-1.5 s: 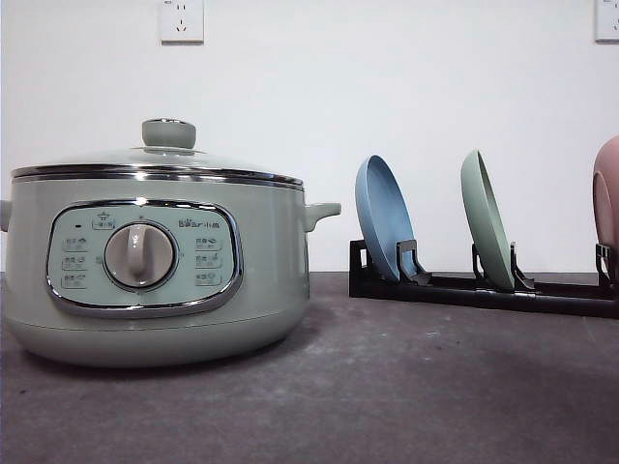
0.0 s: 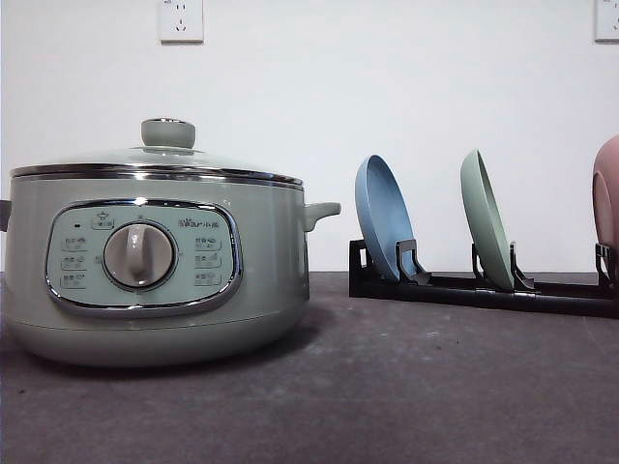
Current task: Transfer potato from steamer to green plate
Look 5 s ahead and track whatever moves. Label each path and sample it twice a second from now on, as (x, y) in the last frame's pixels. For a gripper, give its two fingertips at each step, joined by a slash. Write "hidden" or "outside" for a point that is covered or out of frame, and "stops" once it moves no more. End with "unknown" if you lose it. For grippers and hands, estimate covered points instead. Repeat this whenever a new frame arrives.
green plate: (487, 220) (487, 220) (487, 220) (487, 220) (487, 220) (487, 220) (487, 221) (483, 194) (477, 127) (500, 70) (531, 80)
right gripper: outside outside outside outside (484, 41)/(530, 62) (447, 127)/(493, 144) (449, 165)/(476, 173) (454, 137)/(464, 138) (448, 65)/(458, 66) (444, 22)/(454, 23) outside

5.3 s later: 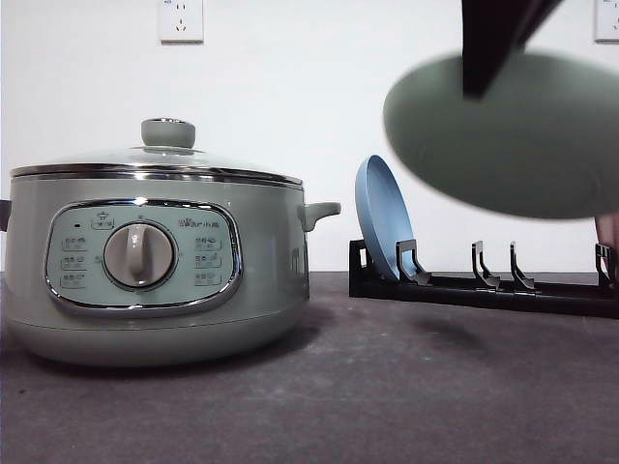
green plate: (517, 135) (486, 268) (476, 330) (467, 380) stops
left gripper: outside outside outside outside outside outside outside outside (109, 60)/(174, 24) (141, 131)/(206, 114) (145, 141)/(200, 132)
right gripper: (473, 98)/(480, 91) (435, 265)/(441, 255) (416, 370)/(438, 331) (401, 435)/(435, 375) (402, 136)/(446, 141) (466, 23)/(489, 47) (476, 0)/(496, 25) stops

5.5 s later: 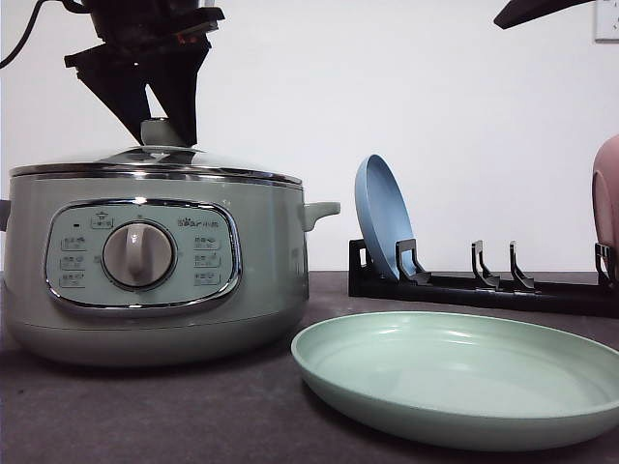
glass steamer lid: (159, 160) (154, 144) (93, 43) (39, 5) (21, 1) hidden hidden hidden hidden hidden hidden
left gripper: (146, 147)/(192, 146) (142, 123)/(189, 123) outside outside outside outside outside outside outside outside outside
right gripper: (476, 0)/(495, 25) (473, 0)/(492, 22) (457, 0)/(477, 9) outside (232, 0)/(289, 44) (198, 71)/(270, 108) (155, 160)/(245, 187) (127, 227)/(218, 246) (136, 241)/(199, 254) (150, 102)/(216, 105) outside

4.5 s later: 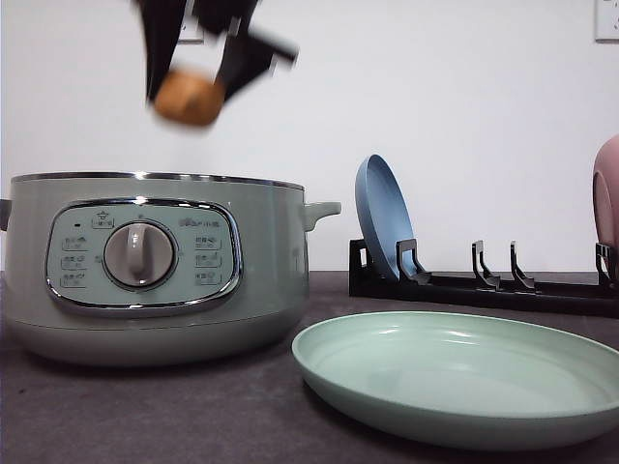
glass steamer lid: hidden hidden hidden hidden hidden hidden hidden (121, 52) (137, 91) (155, 135) (158, 147)
orange-brown potato: (188, 98) hidden hidden (487, 163) (479, 289) (472, 336) (465, 345) stops
left gripper: outside outside outside outside outside outside outside (108, 10)/(156, 8) (126, 57)/(174, 55) (144, 110)/(192, 108) (148, 127)/(196, 126)
right gripper: (150, 102)/(216, 105) outside outside (427, 177)/(513, 164) (419, 294)/(497, 284) (403, 333)/(500, 330) (386, 216)/(481, 233) outside outside outside outside

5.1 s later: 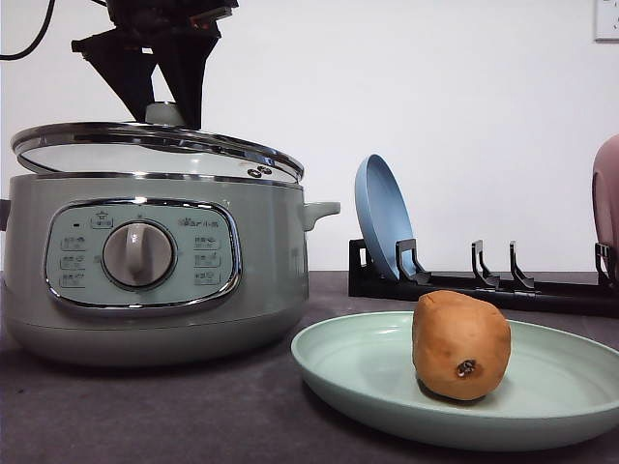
left gripper: (149, 130)/(196, 130) (147, 146)/(195, 145) (139, 151)/(206, 145) outside outside outside outside outside outside outside outside

